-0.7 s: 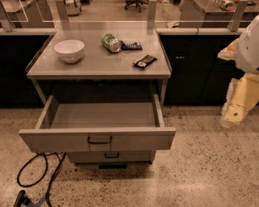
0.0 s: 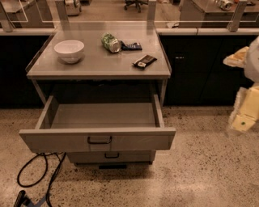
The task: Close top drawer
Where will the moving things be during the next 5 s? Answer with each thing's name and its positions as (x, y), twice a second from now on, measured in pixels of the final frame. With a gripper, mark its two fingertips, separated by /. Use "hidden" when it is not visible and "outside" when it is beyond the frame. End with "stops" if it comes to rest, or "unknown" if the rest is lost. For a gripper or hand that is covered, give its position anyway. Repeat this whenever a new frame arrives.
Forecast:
gray top drawer: (101, 119) (101, 119) (101, 119) (101, 119) (101, 119) (101, 119) (101, 119) (101, 114) (101, 110) (102, 105) (103, 102)
robot gripper with yellow fingers: (224, 61)/(234, 133) (225, 103)/(237, 167) (207, 137)/(223, 191) (181, 161)/(199, 205) (166, 165)/(186, 205) (161, 164)/(181, 205) (162, 152)/(180, 196) (158, 141)/(175, 182) (148, 133)/(163, 170) (137, 123)/(149, 161) (135, 119)/(146, 158)

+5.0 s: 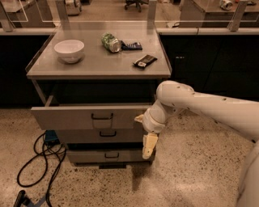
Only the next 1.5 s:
gray top drawer: (103, 102) (103, 100) (103, 97) (103, 94)
robot gripper with yellow fingers: (135, 119)/(146, 158) (138, 114)/(149, 149) (139, 108)/(149, 146) (141, 101)/(149, 138)

